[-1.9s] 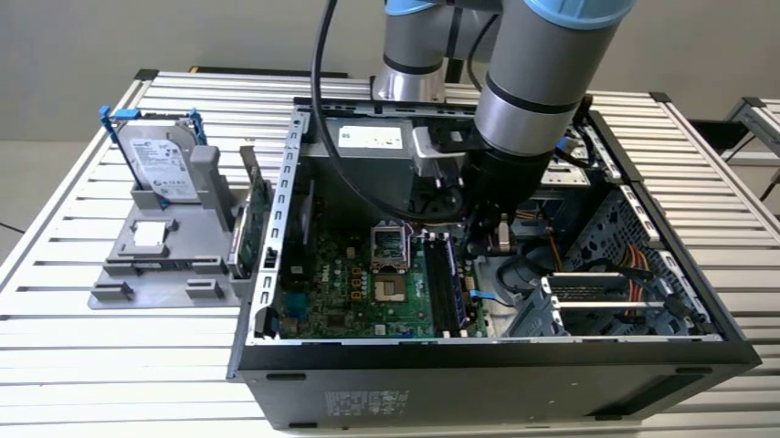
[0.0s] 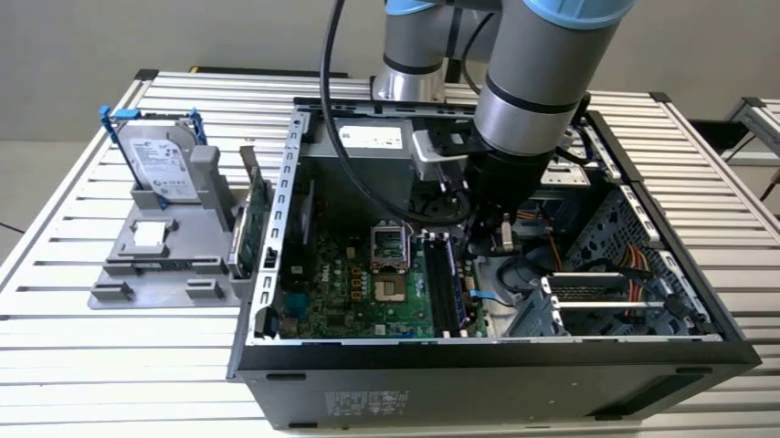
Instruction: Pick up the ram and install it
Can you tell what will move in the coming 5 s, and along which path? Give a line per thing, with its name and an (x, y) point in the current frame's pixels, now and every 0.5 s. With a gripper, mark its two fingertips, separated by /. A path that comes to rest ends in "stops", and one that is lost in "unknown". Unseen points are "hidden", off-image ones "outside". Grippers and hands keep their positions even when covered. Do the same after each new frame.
gripper: (467, 255)/(467, 255) (466, 256)/(466, 256) (465, 259)/(465, 259) (464, 260)/(464, 260) (464, 260)/(464, 260) (464, 262)/(464, 262) (463, 264)/(463, 264) (462, 267)/(462, 267) (461, 269)/(461, 269) stops

